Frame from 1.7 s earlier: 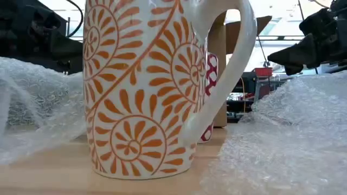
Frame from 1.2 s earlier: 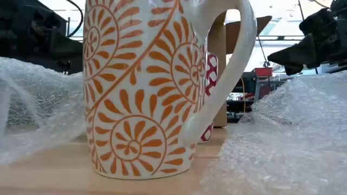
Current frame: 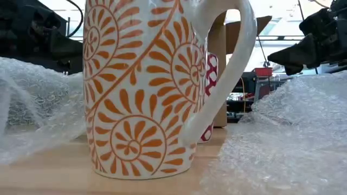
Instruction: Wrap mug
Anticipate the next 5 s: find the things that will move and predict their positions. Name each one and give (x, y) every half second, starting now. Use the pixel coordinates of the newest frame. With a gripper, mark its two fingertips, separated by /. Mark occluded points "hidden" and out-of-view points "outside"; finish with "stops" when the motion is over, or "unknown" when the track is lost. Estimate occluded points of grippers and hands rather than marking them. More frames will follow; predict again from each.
left gripper: (98, 51)/(95, 51) (97, 50)/(95, 50) (86, 26)/(84, 26) outside outside outside outside outside outside outside outside

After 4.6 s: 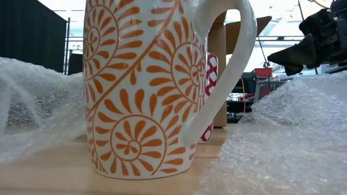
orange floral mug: (151, 81) (151, 81) (150, 82) (146, 68) (151, 8) hidden (0, 8) (21, 11) (12, 8) (7, 5) (6, 4)
bubble wrap sheet: (54, 104) (54, 104) (54, 104) (55, 104) (57, 102) (57, 104) (45, 103) (45, 106) (47, 109) stops
left gripper: outside outside (122, 32)/(130, 46) (143, 76)/(141, 69) (149, 3)/(146, 0) outside outside (15, 15)/(24, 16) outside outside outside

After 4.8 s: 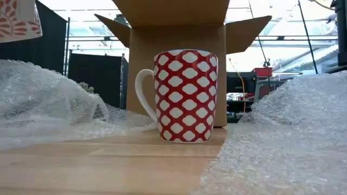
orange floral mug: (6, 4) (6, 4) (6, 3) (9, 3) (12, 3) (9, 3) (3, 4) (4, 11) (5, 19) (30, 19) hidden
red and white patterned mug: (183, 96) (183, 96) (184, 97) (190, 100) (196, 102) stops
bubble wrap sheet: (49, 111) (49, 111) (49, 111) (49, 111) (49, 111) (49, 111) (49, 111) (48, 112) (47, 114) (56, 119) (78, 126)
right gripper: outside outside (162, 89)/(176, 89) (184, 89)/(195, 97) (169, 65)/(180, 79) (93, 46)/(119, 71) (43, 60)/(93, 130) (63, 102)/(99, 144) (84, 144)/(105, 157) (111, 164)/(126, 168) (170, 161)/(184, 163)

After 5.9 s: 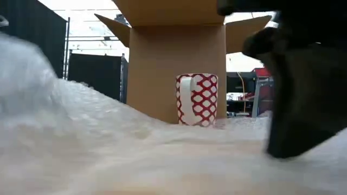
orange floral mug: hidden hidden (22, 27) (78, 77) (61, 79) (66, 84) (72, 90) stops
bubble wrap sheet: (117, 138) (160, 149) (165, 150) (165, 150) (160, 150) stops
bubble wrap sheet: (306, 130) (323, 118) stops
left gripper: outside outside outside (71, 89)/(76, 88) (48, 88)/(55, 87) (44, 82)/(62, 83) (39, 76)/(68, 79) outside outside outside outside
right gripper: (277, 154)/(287, 154) (346, 145)/(346, 146) (342, 154)/(346, 154) outside outside outside outside outside outside outside outside

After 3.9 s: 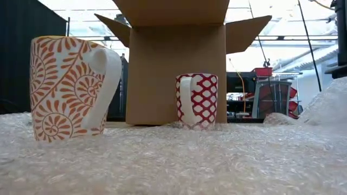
bubble wrap sheet: (160, 150) (160, 150) (160, 150) (157, 138) (152, 118) (134, 100) (96, 87) (80, 83) (78, 86) (77, 88) (76, 90)
left gripper: outside outside outside outside outside outside (66, 24)/(73, 33) (65, 27)/(72, 34) (62, 32)/(70, 37) (60, 36)/(68, 40) (61, 39)/(69, 40)
right gripper: outside outside outside outside outside (250, 10)/(255, 12) (135, 5)/(141, 5) outside outside outside outside

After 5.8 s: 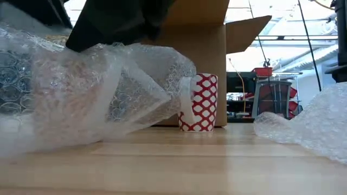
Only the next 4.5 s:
bubble wrap sheet: (76, 91) (76, 91) (76, 91) (75, 90) (73, 86) (73, 86) (72, 86) (71, 89) (69, 91) (68, 93)
left gripper: (66, 41)/(72, 39) (63, 43)/(70, 42) (61, 44)/(68, 44) (62, 43)/(69, 43) (73, 29)/(78, 27) (58, 18)/(65, 17) (9, 14)/(31, 14) (14, 43)/(37, 43) (18, 72)/(44, 72) (22, 95)/(49, 95)
right gripper: (72, 48)/(89, 49) (70, 47)/(87, 49) (69, 47)/(84, 50) (69, 50)/(82, 53) (72, 66)/(84, 66) (73, 70)/(85, 68) (74, 65)/(86, 64) (92, 48)/(101, 51) (109, 30)/(117, 38) (124, 16)/(130, 27)

